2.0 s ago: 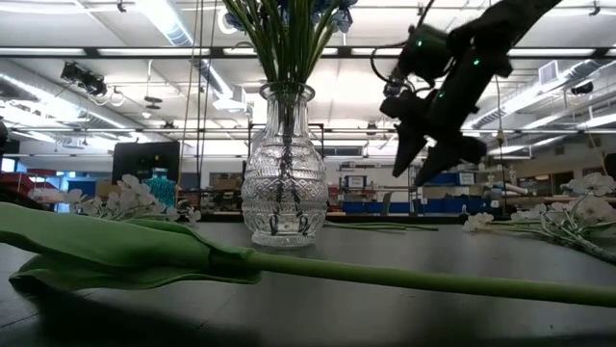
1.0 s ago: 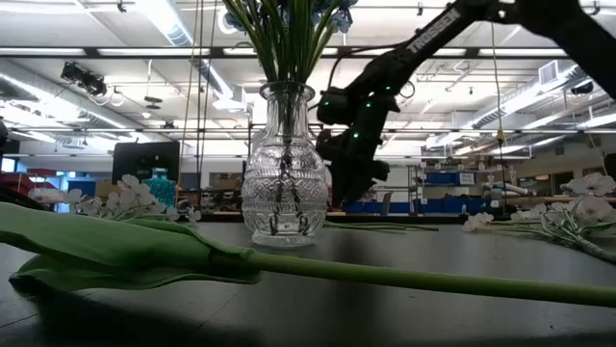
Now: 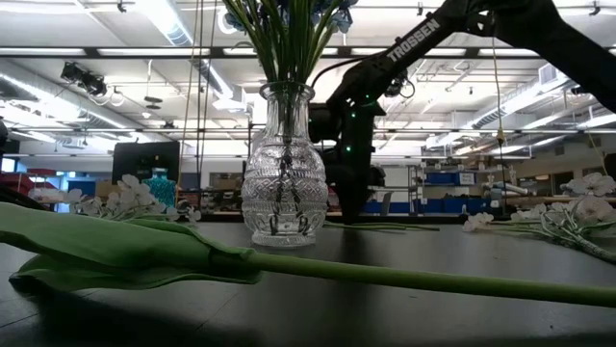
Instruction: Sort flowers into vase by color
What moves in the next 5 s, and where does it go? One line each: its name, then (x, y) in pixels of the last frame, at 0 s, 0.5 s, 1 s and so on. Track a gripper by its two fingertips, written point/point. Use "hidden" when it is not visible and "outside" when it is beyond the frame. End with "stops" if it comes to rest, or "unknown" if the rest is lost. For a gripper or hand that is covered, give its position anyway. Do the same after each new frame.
flower with thin green stem: (346, 225) (341, 195) (325, 114) (344, 59) (362, 5) (407, 14) (451, 22) (418, 15) (363, 8) (311, 5) (302, 6)
robot's right gripper: (348, 224)/(350, 223) (346, 196)/(347, 196) (333, 117)/(333, 117) (337, 49)/(337, 49) outside outside outside outside outside outside outside

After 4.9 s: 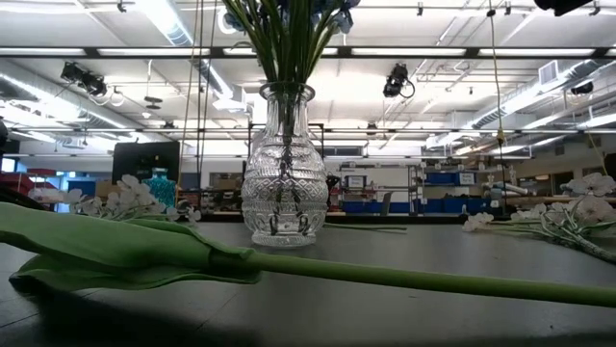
flower with thin green stem: (303, 5) (296, 10) (293, 17) (291, 32) (290, 50) (290, 61) stops
robot's right gripper: outside outside outside outside (295, 4)/(295, 10) outside/(314, 5) outside outside outside/(418, 21) (359, 34)/(343, 87) (252, 70)/(272, 133)

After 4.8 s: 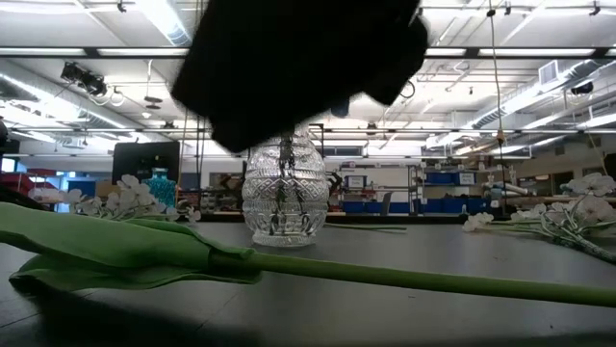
robot's right gripper: (238, 79)/(257, 122) outside/(398, 67) outside outside outside (155, 125)/(195, 152) (174, 275)/(202, 268) (120, 109)/(128, 115) outside outside outside

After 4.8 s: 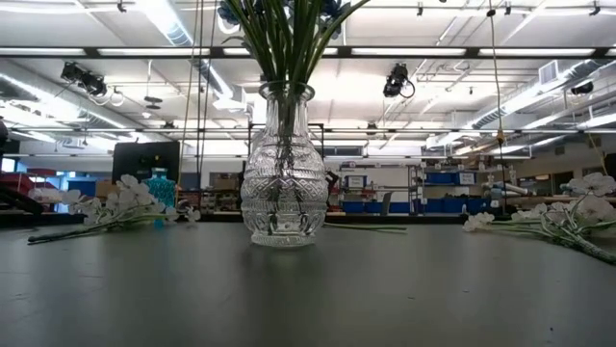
clear patterned glass vase: (284, 166) (284, 166) (284, 166) (284, 166) (284, 166) (287, 166) (293, 166) (299, 167) stops
flower with thin green stem: (290, 63) (290, 63) (290, 63) (290, 63) (290, 63) (293, 63) (298, 63) (303, 63) stops
tulip with thick stem and broad green leaves: hidden hidden (372, 5) (354, 6) (325, 9) (313, 11) (314, 12) (315, 14) (316, 17) stops
bunch of blue flowers: (287, 63) (287, 63) (287, 63) (286, 63) (284, 64) (287, 64) (293, 64) (298, 63) stops

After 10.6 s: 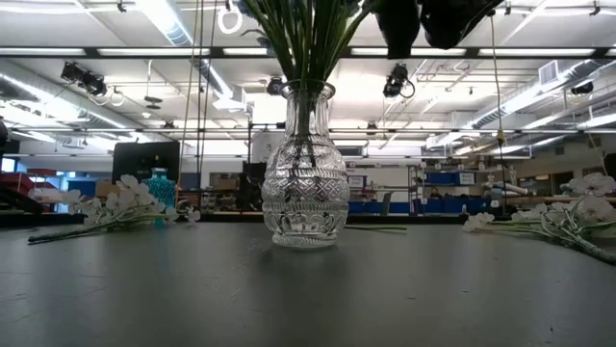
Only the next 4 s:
clear patterned glass vase: (306, 166) (306, 166) (306, 166) (306, 166) (319, 164) (329, 162) stops
flower with thin green stem: (309, 61) (309, 61) (309, 61) (309, 61) (321, 55) (330, 50) stops
tulip with thick stem and broad green leaves: (321, 12) (321, 10) (321, 10) (321, 10) (334, 11) (343, 12) stops
bunch of blue flowers: (307, 61) (307, 61) (307, 61) (307, 61) (319, 55) (327, 51) stops

